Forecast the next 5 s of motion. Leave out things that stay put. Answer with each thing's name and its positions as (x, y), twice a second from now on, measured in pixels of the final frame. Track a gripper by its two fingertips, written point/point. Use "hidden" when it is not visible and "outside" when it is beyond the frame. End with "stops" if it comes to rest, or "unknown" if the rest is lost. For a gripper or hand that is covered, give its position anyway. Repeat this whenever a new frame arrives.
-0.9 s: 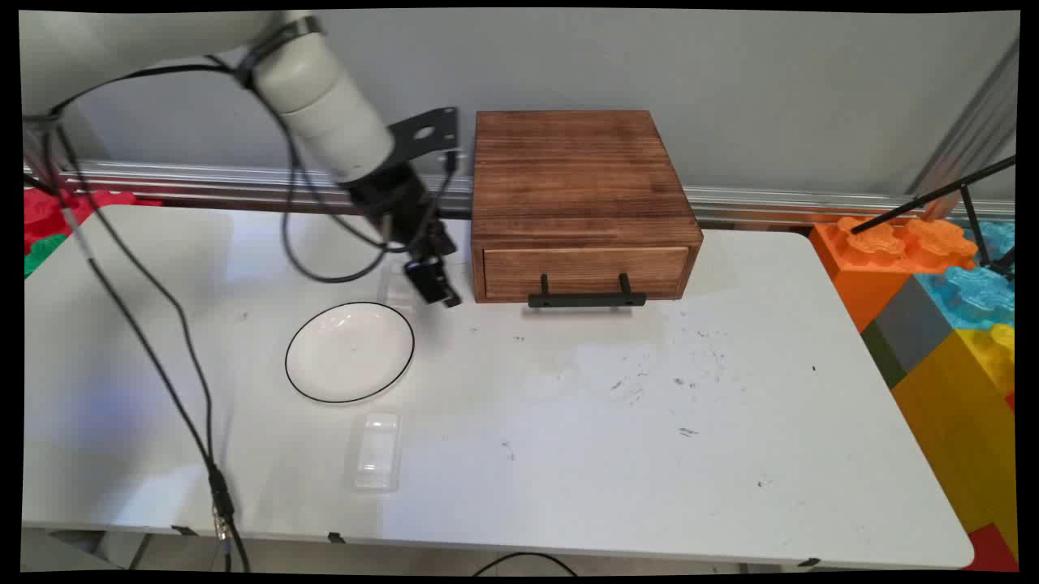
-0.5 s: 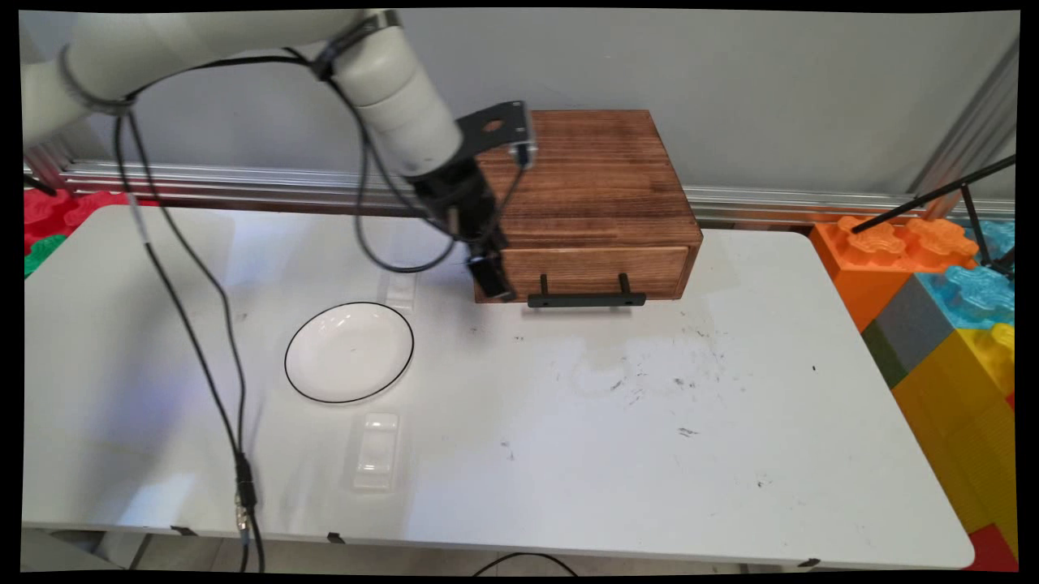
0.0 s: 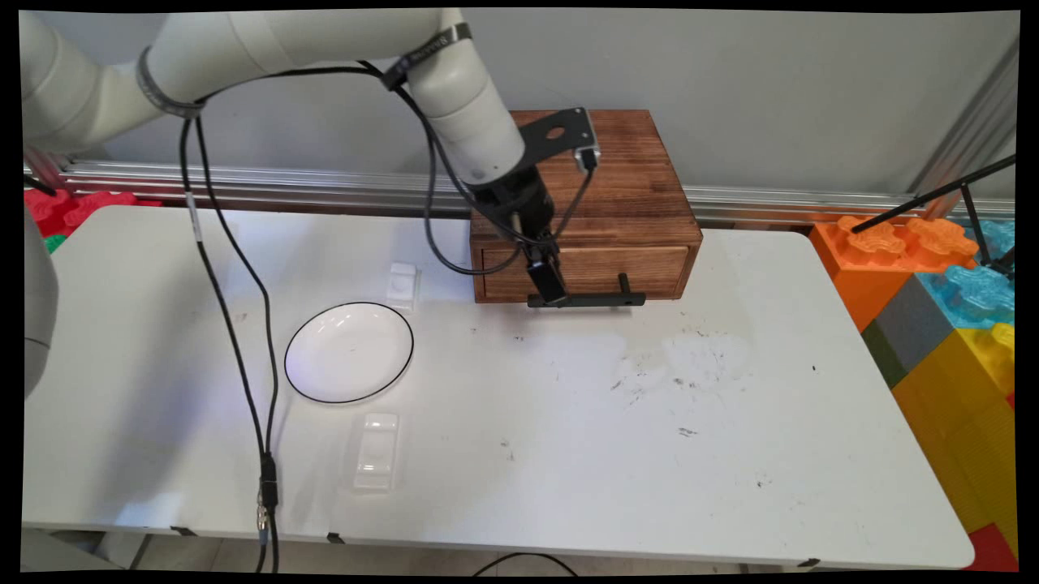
black robot gripper: (557, 303)/(545, 253) (572, 313)/(559, 261) (588, 324)/(573, 269) (593, 330)/(577, 275) (588, 330)/(573, 276) (584, 330)/(569, 277) (580, 336)/(566, 282) (583, 341)/(568, 287) (588, 356)/(572, 299) (595, 378)/(576, 314) (601, 406)/(581, 337)

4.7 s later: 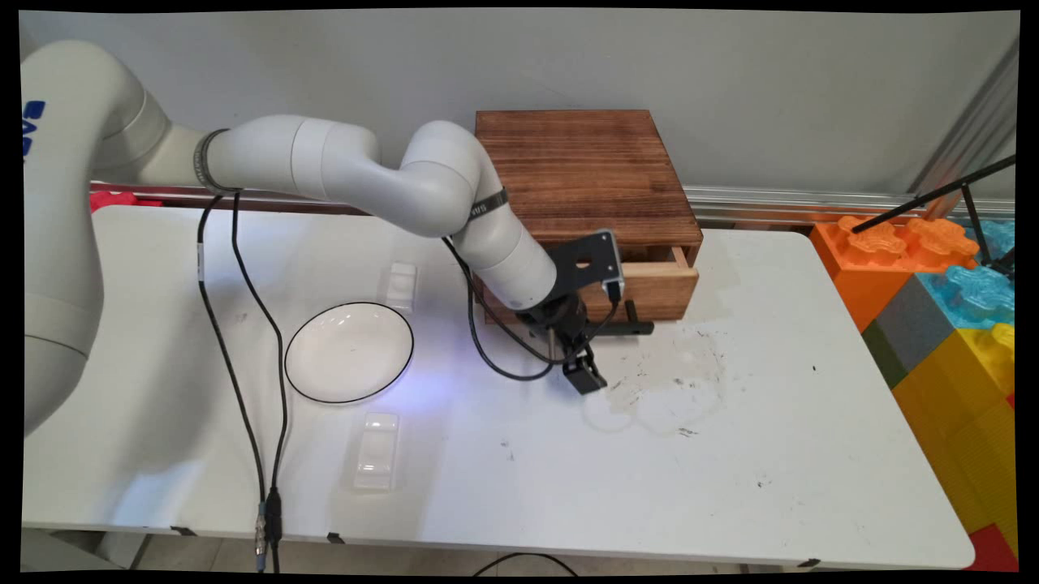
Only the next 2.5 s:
wooden drawer with black handle: (588, 286) (591, 298) (594, 311) (598, 327) (603, 340) (606, 347)
metal table knife: hidden hidden (573, 271) (577, 287) (580, 303) (581, 311)
metal fork: hidden hidden (593, 320) (596, 340) (600, 359) (602, 370)
white cutlery rest: hidden hidden (614, 274) (618, 291) (621, 306) (623, 315)
black robot gripper: (597, 388)/(578, 321) (605, 422)/(584, 350) (613, 456)/(590, 379) (617, 492)/(595, 410) (618, 522)/(595, 435) (617, 539)/(594, 449)

